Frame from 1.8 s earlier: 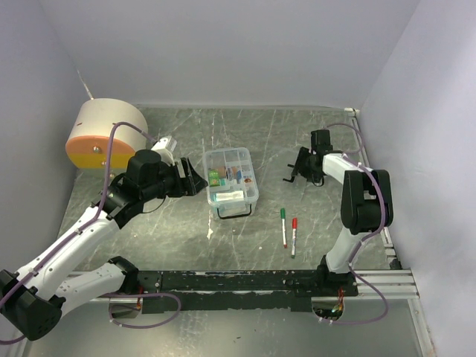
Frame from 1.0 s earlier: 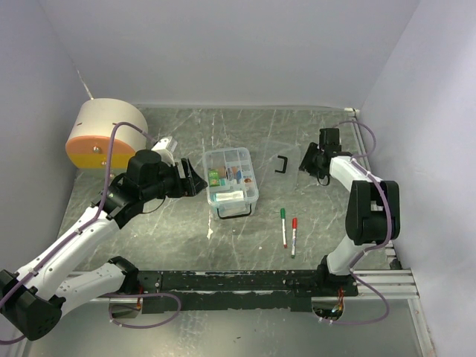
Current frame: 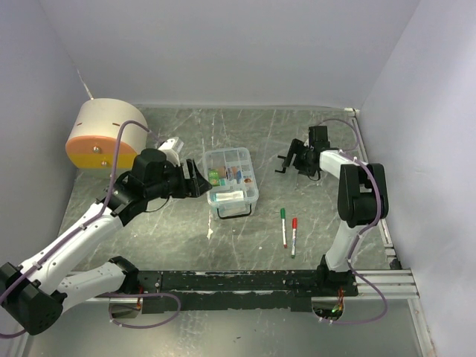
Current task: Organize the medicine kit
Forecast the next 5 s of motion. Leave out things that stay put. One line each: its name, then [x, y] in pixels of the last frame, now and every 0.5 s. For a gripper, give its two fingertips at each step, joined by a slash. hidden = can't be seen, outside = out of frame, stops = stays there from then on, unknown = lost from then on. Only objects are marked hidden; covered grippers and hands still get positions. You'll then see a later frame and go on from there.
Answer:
clear lid with black handle: [280, 165] [280, 165] [281, 168] [282, 169] [283, 170] [287, 174] [291, 181] [289, 181] [290, 181] [290, 181] [294, 178]
robot's left gripper: [194, 186]/[211, 186] [197, 184]/[214, 184] [197, 184]/[214, 184] [198, 184]/[215, 185] [240, 176]/[256, 180] [264, 186]/[278, 190] [273, 187]/[287, 191] [277, 179]/[296, 184] [263, 172]/[283, 176] [267, 177]/[278, 179] [271, 179]/[282, 182]
robot's right gripper: [283, 165]/[298, 172] [285, 166]/[297, 170] [287, 168]/[298, 173] [297, 170]/[306, 175] [287, 170]/[303, 176] [290, 171]/[303, 175] [299, 180]/[314, 186] [304, 187]/[318, 197] [298, 183]/[311, 192] [297, 182]/[307, 188] [308, 178]/[315, 183]

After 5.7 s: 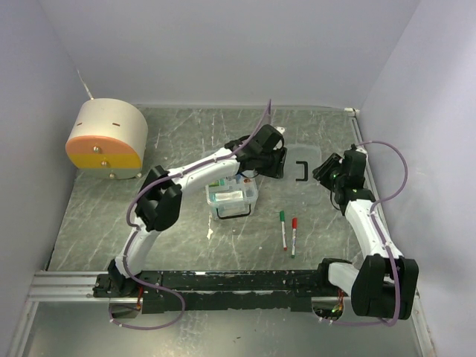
clear lid with black handle: [301, 173] [291, 169] [268, 169] [242, 172] [232, 173] [228, 175] [226, 176] stops
robot's left gripper: [274, 175]/[285, 178] [264, 176]/[274, 179] [241, 175]/[252, 178] [215, 181]/[227, 183] [202, 179]/[219, 181] [193, 179]/[217, 180] [189, 186]/[206, 184] [190, 185]/[204, 182] [191, 139]/[216, 143] [200, 146]/[216, 152] [199, 155]/[210, 157]
robot's right gripper: [314, 171]/[321, 176] [305, 165]/[312, 170] [280, 165]/[287, 170] [251, 166]/[258, 169] [238, 169]/[251, 173] [235, 174]/[251, 177] [237, 177]/[249, 179] [242, 175]/[252, 177] [248, 172]/[266, 178] [241, 200]/[254, 206] [243, 197]/[249, 201]

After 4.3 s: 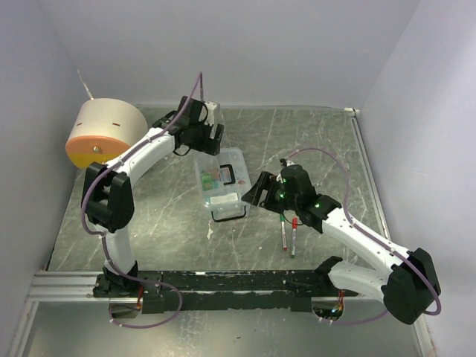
clear medicine box: [225, 185] [225, 185] [222, 184] [220, 185] [218, 186] stops
clear lid with black handle: [225, 177] [225, 177] [221, 175] [219, 175] [217, 176] stops
robot's left gripper: [200, 145]/[219, 152] [201, 154]/[214, 158] [193, 158]/[201, 160] [180, 175]/[188, 175] [177, 188]/[187, 186] [168, 184]/[188, 182] [171, 180]/[188, 178] [175, 176]/[190, 174] stops
robot's right gripper: [243, 198]/[259, 204] [240, 197]/[250, 203] [244, 192]/[251, 196] [246, 172]/[253, 174] [244, 163]/[251, 165] [249, 165]/[266, 172] [243, 178]/[258, 187] [243, 178]/[256, 190] [233, 179]/[245, 192] [237, 179]/[248, 190] [236, 180]/[246, 187]

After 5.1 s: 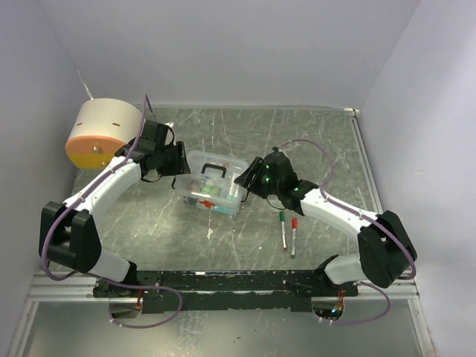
clear medicine box: [214, 186] [214, 186] [214, 186] [214, 186] [216, 186] [229, 189] [238, 192] [242, 193] stops
clear lid with black handle: [213, 176] [213, 176] [213, 176] [213, 176] [216, 177] [229, 180] [238, 183] [241, 184] stops
robot's left gripper: [178, 174]/[190, 173] [178, 174]/[190, 173] [178, 174]/[190, 172] [178, 173]/[189, 172] [178, 173]/[190, 172] [194, 182]/[202, 180] [197, 193]/[212, 189] [191, 195]/[209, 187] [200, 197]/[214, 187] [203, 198]/[213, 185] [204, 197]/[212, 185]
robot's right gripper: [236, 180]/[246, 187] [239, 179]/[251, 185] [241, 177]/[251, 181] [243, 177]/[250, 180] [239, 175]/[250, 180] [238, 167]/[258, 171] [226, 170]/[245, 168] [231, 176]/[254, 170] stops

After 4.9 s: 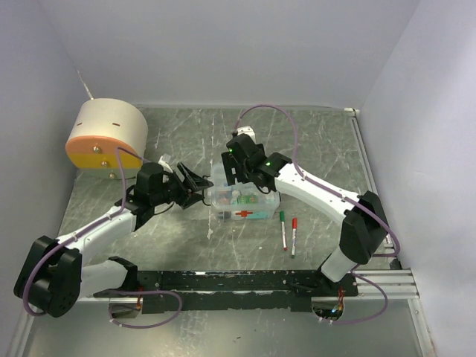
clear medicine box: [244, 193] [244, 193] [245, 193] [245, 193] [245, 193] [245, 193] [245, 193] [245, 193] [237, 189] stops
clear lid with black handle: [244, 184] [244, 184] [245, 184] [245, 184] [245, 184] [245, 184] [245, 184] [244, 184] [236, 180] stops
robot's left gripper: [203, 196]/[212, 184] [206, 199]/[215, 188] [208, 200]/[215, 196] [208, 202]/[219, 198] [209, 202]/[218, 200] [207, 202]/[220, 199] [198, 184]/[219, 182] [204, 192]/[218, 190] [199, 186]/[212, 184] [166, 170]/[191, 167] [98, 176]/[127, 172]
robot's right gripper: [231, 176]/[254, 171] [230, 176]/[251, 171] [229, 175]/[249, 171] [227, 174]/[246, 171] [226, 173]/[244, 170] [226, 172]/[244, 169] [241, 159]/[263, 161] [267, 185]/[286, 190] [259, 181]/[271, 185] [276, 172]/[303, 181] [329, 171]/[357, 183]

